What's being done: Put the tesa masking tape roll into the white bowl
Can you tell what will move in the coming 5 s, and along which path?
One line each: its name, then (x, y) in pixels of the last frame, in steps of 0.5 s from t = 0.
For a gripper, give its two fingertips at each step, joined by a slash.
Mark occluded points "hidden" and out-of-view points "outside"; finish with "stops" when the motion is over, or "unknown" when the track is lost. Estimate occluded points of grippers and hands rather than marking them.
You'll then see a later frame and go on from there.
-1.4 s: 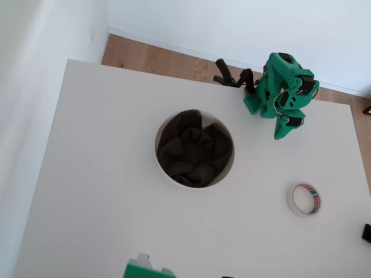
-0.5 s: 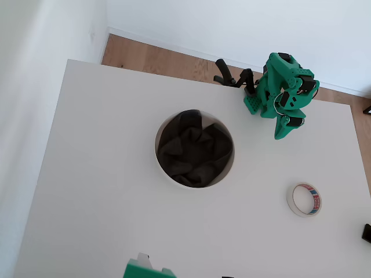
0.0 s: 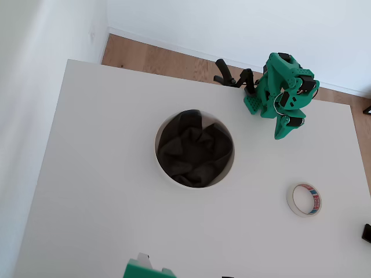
white masking tape roll: (304, 200) (304, 200) (304, 200) (304, 200) (304, 200) (304, 200) (304, 200) (304, 200) (305, 200) (305, 201) (314, 197)
gripper: (275, 140)/(275, 140) (276, 140)/(276, 140) (275, 140)/(275, 140) (282, 144)/(282, 144) (303, 168)/(303, 168) (289, 179)/(292, 187) (297, 182)/(301, 193) (298, 186)/(302, 197) (299, 184)/(304, 196) (301, 179)/(305, 190) (299, 180)/(300, 182)

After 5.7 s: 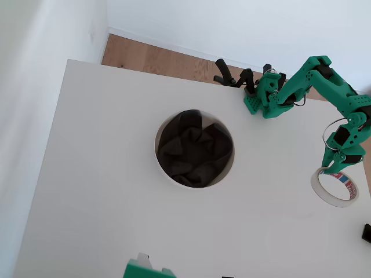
white masking tape roll: (334, 187) (243, 146) (193, 141) (188, 154) stops
gripper: (323, 172)/(324, 174) (256, 137)/(255, 137) (205, 135)/(203, 135) (204, 143)/(189, 149) (202, 148)/(202, 148) (197, 154)/(197, 154) (201, 155)/(201, 155) (265, 163)/(265, 163) (310, 148)/(310, 148) (286, 149)/(286, 149) (276, 147)/(276, 147)

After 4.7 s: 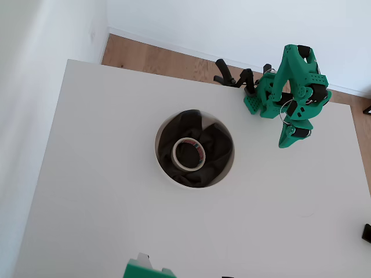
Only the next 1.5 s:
gripper: (279, 148)/(279, 148) (274, 145)/(274, 145) (274, 140)/(274, 140) (274, 141)/(275, 142)

